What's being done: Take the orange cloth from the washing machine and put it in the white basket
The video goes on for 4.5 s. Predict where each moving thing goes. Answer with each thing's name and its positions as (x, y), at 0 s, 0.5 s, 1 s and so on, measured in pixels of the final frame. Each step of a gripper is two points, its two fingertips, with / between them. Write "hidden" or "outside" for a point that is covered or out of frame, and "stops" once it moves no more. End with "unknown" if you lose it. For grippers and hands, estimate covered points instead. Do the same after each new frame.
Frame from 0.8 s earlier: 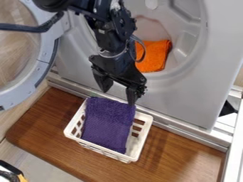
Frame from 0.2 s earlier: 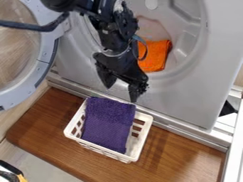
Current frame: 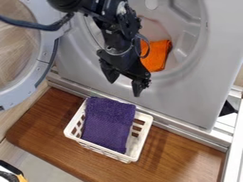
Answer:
orange cloth: (145, 57) (145, 57) (145, 57) (145, 56) (145, 56) (138, 62) (124, 73) (112, 97) (110, 113) (112, 119)
black robot gripper: (112, 83)/(137, 96) (120, 64)/(144, 76) (126, 60)/(148, 71) (128, 61)/(145, 69) (131, 63)/(141, 68) (125, 69)/(132, 73) (109, 80)/(117, 85) (95, 104)/(103, 109) (93, 120)/(103, 125) (91, 125)/(112, 134)

